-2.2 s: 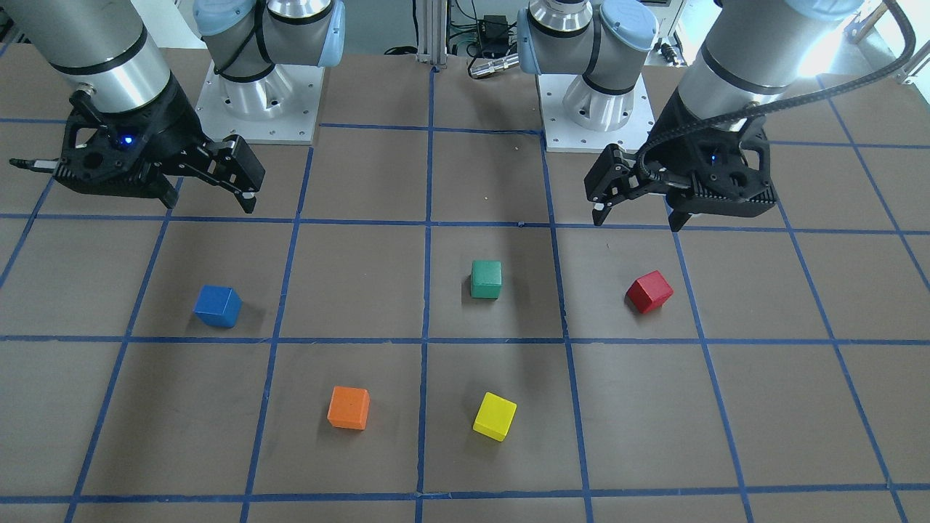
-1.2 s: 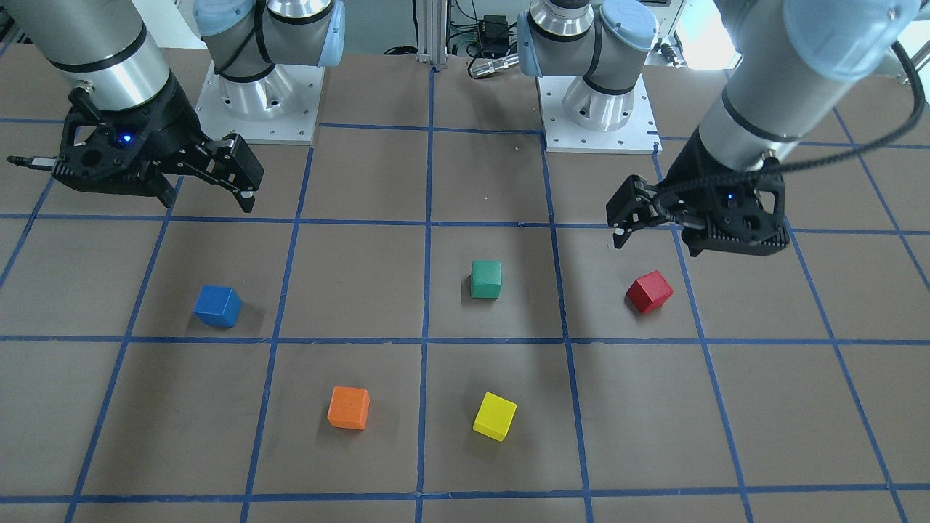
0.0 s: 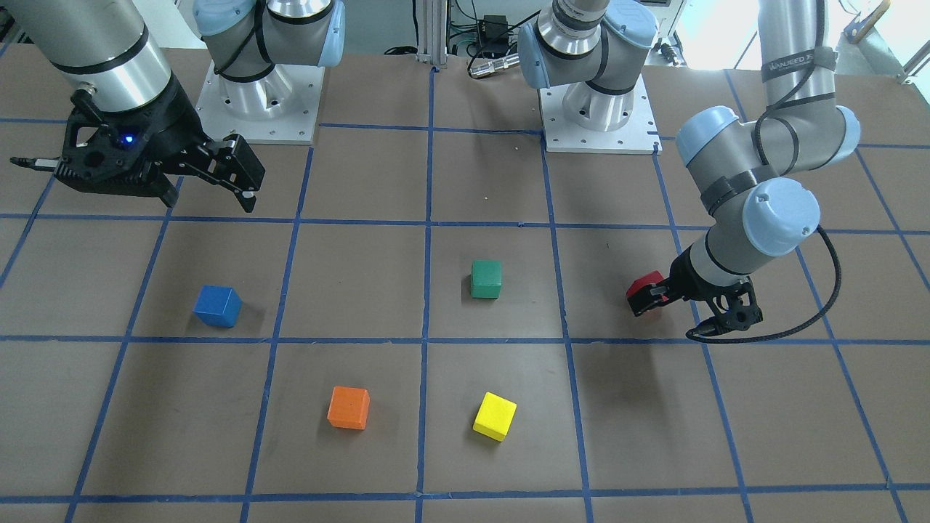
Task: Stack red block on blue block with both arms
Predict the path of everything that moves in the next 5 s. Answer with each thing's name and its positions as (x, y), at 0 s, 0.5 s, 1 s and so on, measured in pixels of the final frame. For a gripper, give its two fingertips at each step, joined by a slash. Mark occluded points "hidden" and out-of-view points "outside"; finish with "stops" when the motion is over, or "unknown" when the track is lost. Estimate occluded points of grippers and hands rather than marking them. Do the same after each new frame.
red block: (650, 292) (650, 292) (656, 296) (602, 299) (501, 297) (411, 297) (401, 298) (391, 299) stops
robot's left gripper: (680, 297)/(636, 311) (672, 288)/(630, 303) (667, 292)/(641, 302) (642, 317)/(611, 321) (509, 316)/(476, 315) (426, 297)/(394, 295) (406, 298)/(375, 297) (425, 295)/(373, 293) (546, 277)/(485, 275) (644, 227)/(578, 226) (649, 210)/(585, 209)
robot's right gripper: (249, 207)/(179, 204) (249, 206)/(179, 203) (249, 206)/(179, 203) (249, 206)/(179, 203) (249, 206)/(179, 203) (249, 206)/(179, 203) (249, 206)/(178, 203) (248, 206)/(178, 203) (268, 207)/(201, 204) (346, 234)/(286, 229) (387, 267)/(331, 263)

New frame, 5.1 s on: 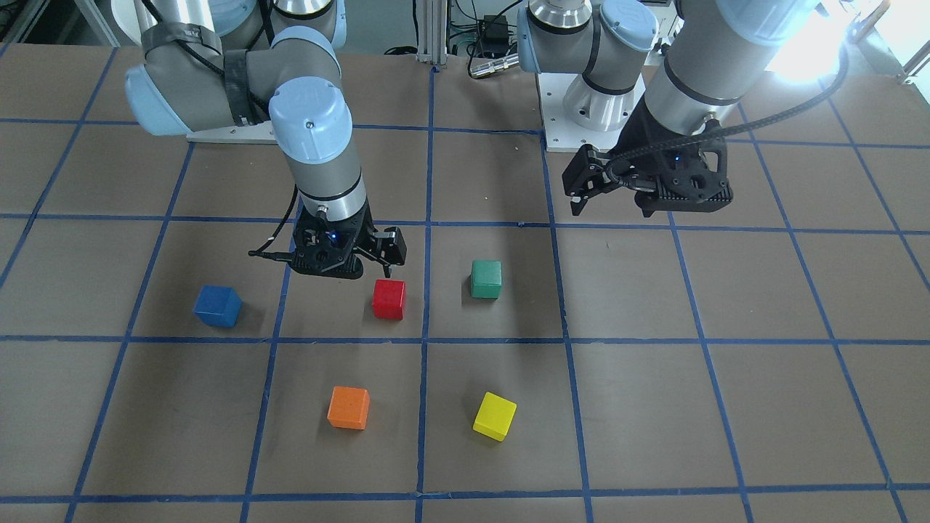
red block: (388, 299) (388, 299) (388, 299) (335, 294) (271, 287) (208, 280) (200, 283) (201, 287) stops
robot's left gripper: (640, 212)/(576, 211) (613, 213)/(549, 209) stops
robot's right gripper: (388, 274)/(333, 270) (397, 297)/(345, 291) (417, 311)/(368, 302) (409, 312)/(377, 306) (336, 302)/(304, 297) (226, 295)/(192, 292) (219, 290)/(186, 287) (218, 303)/(185, 300) stops

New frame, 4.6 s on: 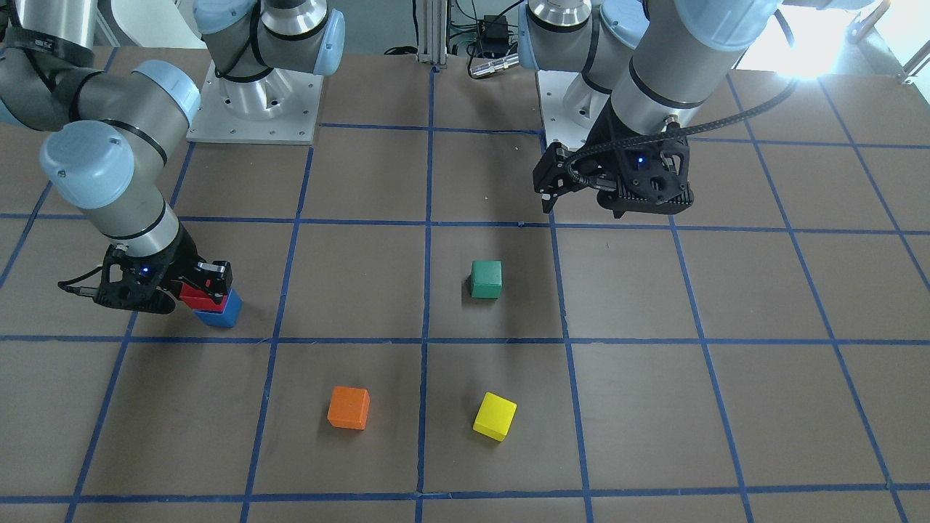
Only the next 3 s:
robot's left gripper: (612, 213)/(548, 208) (612, 214)/(548, 209) (612, 213)/(548, 209) (612, 213)/(548, 208) (615, 210)/(550, 205) (622, 205)/(555, 199) (629, 206)/(562, 203)
robot's right gripper: (220, 305)/(187, 301) (222, 305)/(189, 302) (224, 304)/(188, 301) (214, 305)/(163, 301) (204, 248)/(135, 243) (274, 205)/(205, 199) (256, 216)/(185, 209)

